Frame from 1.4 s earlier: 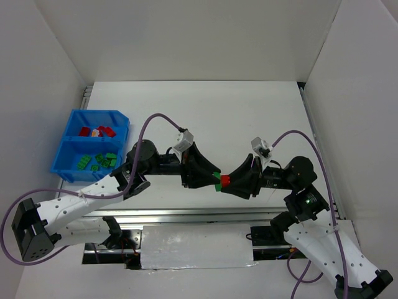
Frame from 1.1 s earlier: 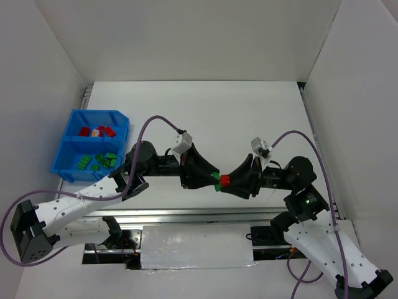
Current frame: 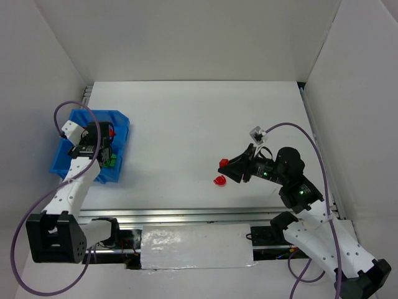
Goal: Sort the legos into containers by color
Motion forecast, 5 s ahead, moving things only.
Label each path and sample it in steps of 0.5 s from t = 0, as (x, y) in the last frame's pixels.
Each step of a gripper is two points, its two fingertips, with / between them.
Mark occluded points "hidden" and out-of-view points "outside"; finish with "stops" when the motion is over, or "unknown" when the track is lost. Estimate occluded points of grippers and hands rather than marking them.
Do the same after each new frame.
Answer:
small red lego brick: (224, 163) (225, 158) (224, 160) (222, 167) (222, 170) (222, 170) (194, 143) hidden hidden (119, 130) (119, 130)
robot's left gripper: (87, 158)/(98, 142) (115, 134)/(134, 124) (197, 153)/(211, 177) (208, 152)/(221, 178) (219, 158)/(229, 184) (227, 164)/(231, 177) (214, 148)/(219, 158) (101, 104)/(109, 98) (95, 122)/(112, 110) (198, 154)/(219, 162) (210, 172)/(226, 186)
robot's right gripper: (218, 167)/(222, 163) (219, 161)/(222, 159) (218, 162)/(219, 163) (218, 173)/(219, 173) (218, 174)/(219, 174) (218, 174)/(219, 174) (224, 163)/(226, 161) (231, 148)/(243, 153) (231, 156)/(245, 159) (248, 149)/(264, 152) (245, 153)/(261, 157)

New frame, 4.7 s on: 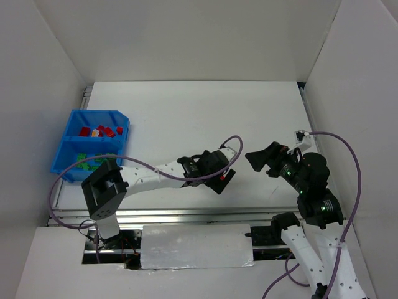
rounded red lego piece: (220, 181) hidden hidden hidden hidden hidden (97, 133) stops
robot's left gripper: (205, 171)/(222, 184) (211, 174)/(226, 189) (217, 174)/(226, 182) (200, 167)/(209, 172) (136, 110)/(147, 108) (96, 97)/(106, 92) (81, 109)/(99, 96) (77, 111)/(98, 97) (75, 135)/(98, 120) (57, 140)/(84, 124) (51, 143)/(79, 126)
robot's right gripper: (246, 152)/(262, 156) (245, 153)/(260, 157) (244, 154)/(260, 157) (244, 153)/(260, 156) (233, 151)/(246, 155) (224, 157)/(238, 163) (225, 133)/(242, 139) (249, 119)/(271, 126) (279, 110)/(304, 118) (285, 109)/(311, 119) (294, 117)/(319, 125)

